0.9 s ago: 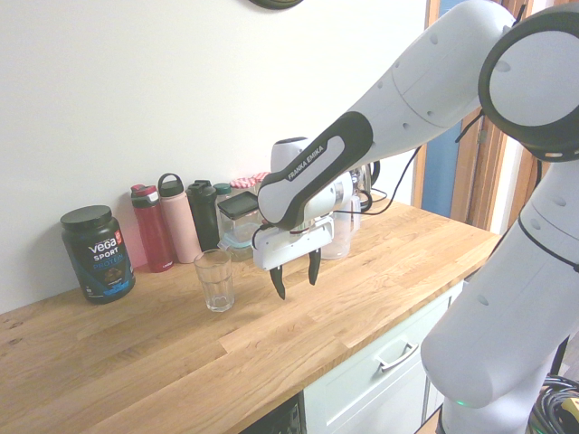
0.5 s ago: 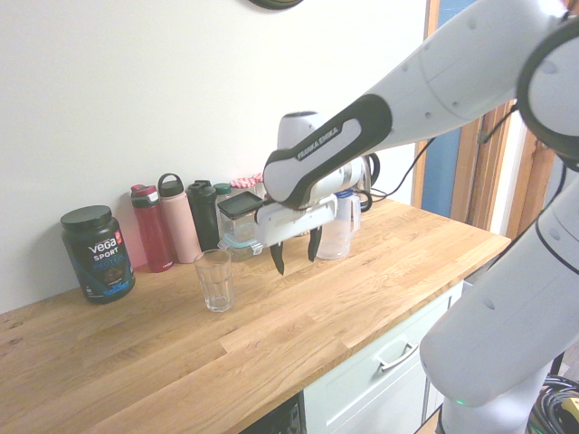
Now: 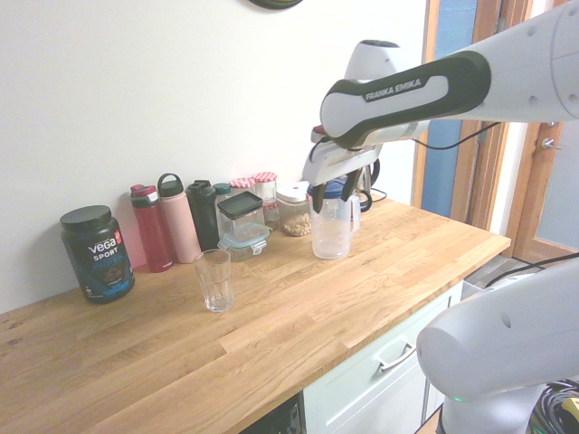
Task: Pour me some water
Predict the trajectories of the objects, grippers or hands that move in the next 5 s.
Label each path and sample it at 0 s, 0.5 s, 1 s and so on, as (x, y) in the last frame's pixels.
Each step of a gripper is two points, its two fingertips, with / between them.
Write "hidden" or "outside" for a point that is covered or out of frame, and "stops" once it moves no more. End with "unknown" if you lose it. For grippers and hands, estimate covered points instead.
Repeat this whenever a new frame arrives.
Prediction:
clear pitcher with blue lid: (332, 218) (332, 218) (332, 218) (332, 218) (332, 218) (331, 217) (314, 210) (296, 203) (272, 218) (266, 222) (267, 223)
robot gripper: (318, 212)/(345, 201) (353, 208)/(377, 198) (347, 211)/(369, 200) (343, 216)/(362, 205) (346, 219)/(362, 208) (346, 217)/(352, 213) (334, 205)/(339, 201) (321, 194)/(324, 190) (288, 201)/(291, 198) (272, 203)/(276, 200) (268, 205)/(272, 203)

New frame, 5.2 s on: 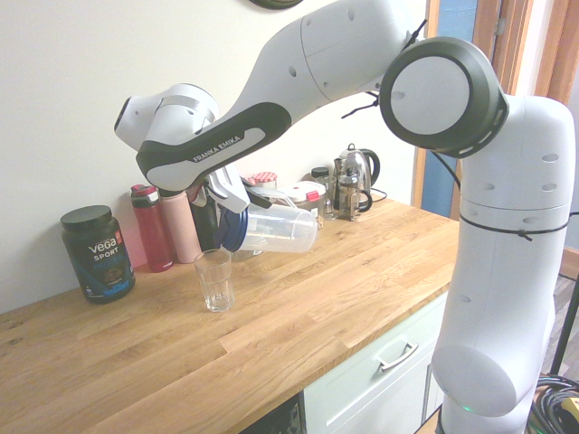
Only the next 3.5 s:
clear pitcher with blue lid: (267, 224) (265, 209) (298, 189) (334, 204) (338, 218) (345, 217) (347, 221) (343, 221)
robot gripper: (268, 207)/(271, 204) (272, 191)/(276, 187) (312, 169)/(317, 166) (346, 189)/(354, 187) (346, 210)/(357, 206) (348, 215)/(360, 212) (346, 221)/(357, 218) (341, 221)/(353, 219)

